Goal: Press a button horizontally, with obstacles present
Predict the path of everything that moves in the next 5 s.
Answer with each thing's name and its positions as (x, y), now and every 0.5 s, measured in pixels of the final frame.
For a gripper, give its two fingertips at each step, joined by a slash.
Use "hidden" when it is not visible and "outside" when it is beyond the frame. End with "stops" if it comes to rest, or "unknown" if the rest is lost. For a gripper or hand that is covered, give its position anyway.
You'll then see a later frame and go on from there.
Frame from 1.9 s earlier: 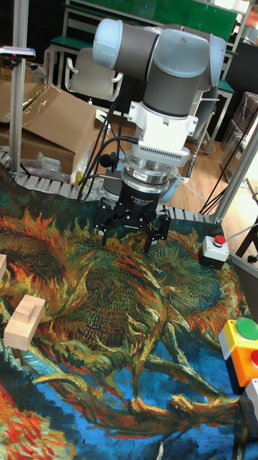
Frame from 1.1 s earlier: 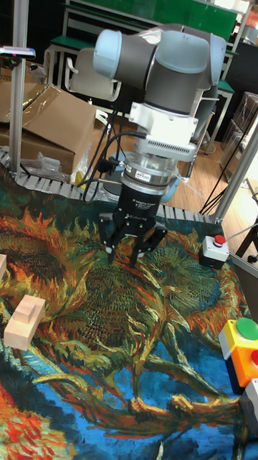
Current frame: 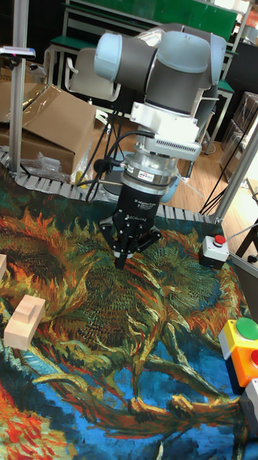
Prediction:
black two-finger gripper: (117, 268)/(121, 268) (95, 265)/(99, 266) (91, 263)/(95, 264) (81, 262)/(85, 263) (65, 262)/(69, 263) (55, 262)/(59, 263) (41, 264)/(45, 265) (24, 269)/(28, 270) (7, 274)/(10, 275) (5, 279)/(8, 281) (2, 287)/(5, 288)

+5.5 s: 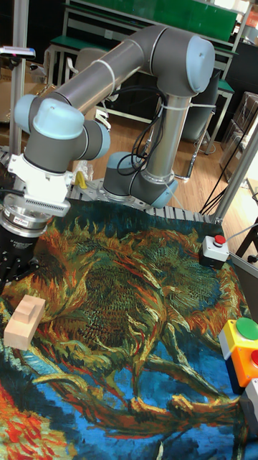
black two-finger gripper: (0, 294)/(1, 295) (7, 296)/(9, 297) (14, 298)/(17, 298) (5, 302)/(8, 302) (0, 304)/(2, 304) outside outside outside outside outside outside

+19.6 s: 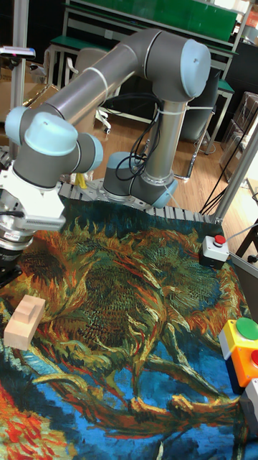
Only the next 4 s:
black two-finger gripper: outside outside outside (32, 285)/(35, 285) (38, 286)/(42, 287) (61, 284)/(64, 285) (83, 283)/(87, 284) (101, 284)/(105, 285) (98, 291)/(102, 292)

